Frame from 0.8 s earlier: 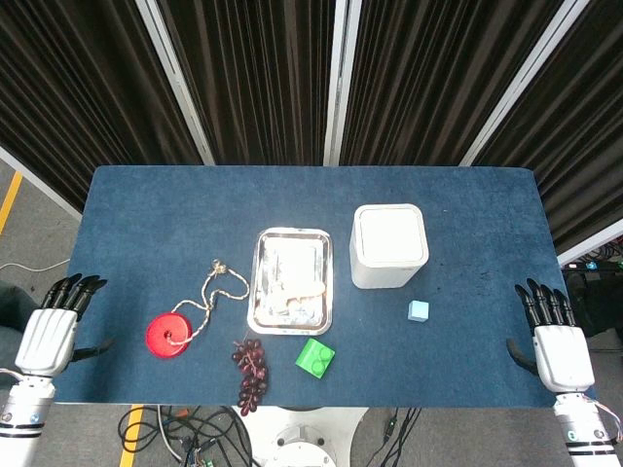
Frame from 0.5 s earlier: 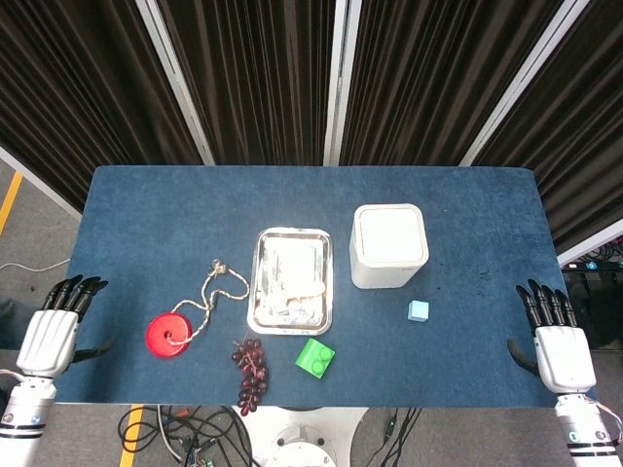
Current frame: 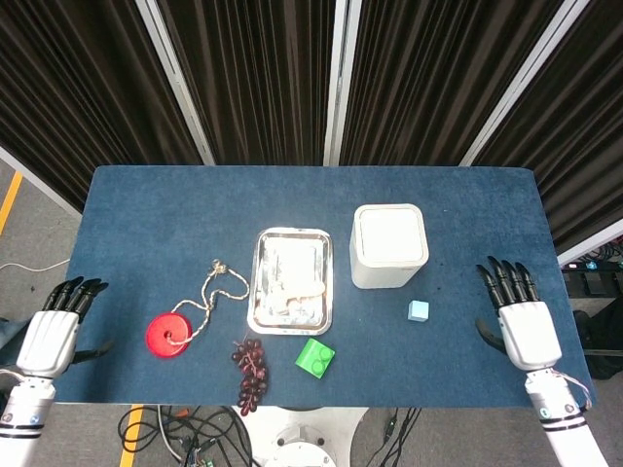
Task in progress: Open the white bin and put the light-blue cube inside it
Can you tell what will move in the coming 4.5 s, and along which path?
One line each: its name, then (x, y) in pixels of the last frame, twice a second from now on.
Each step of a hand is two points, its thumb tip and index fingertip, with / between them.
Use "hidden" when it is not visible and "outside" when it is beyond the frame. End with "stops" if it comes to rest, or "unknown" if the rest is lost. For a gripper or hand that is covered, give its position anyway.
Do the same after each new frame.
light-blue cube: (419, 310) hidden (419, 310) (419, 310) (419, 310) (419, 310) (419, 310) (428, 264) (371, 259) hidden
right robot hand: (477, 319)/(477, 266) (417, 302)/(403, 253) (397, 295)/(378, 246) (439, 315)/(428, 263) (448, 339)/(436, 288) (425, 332)/(415, 296) (424, 321)/(416, 296) (433, 278)/(427, 250) (399, 252)/(395, 194) (478, 310)/(487, 254)

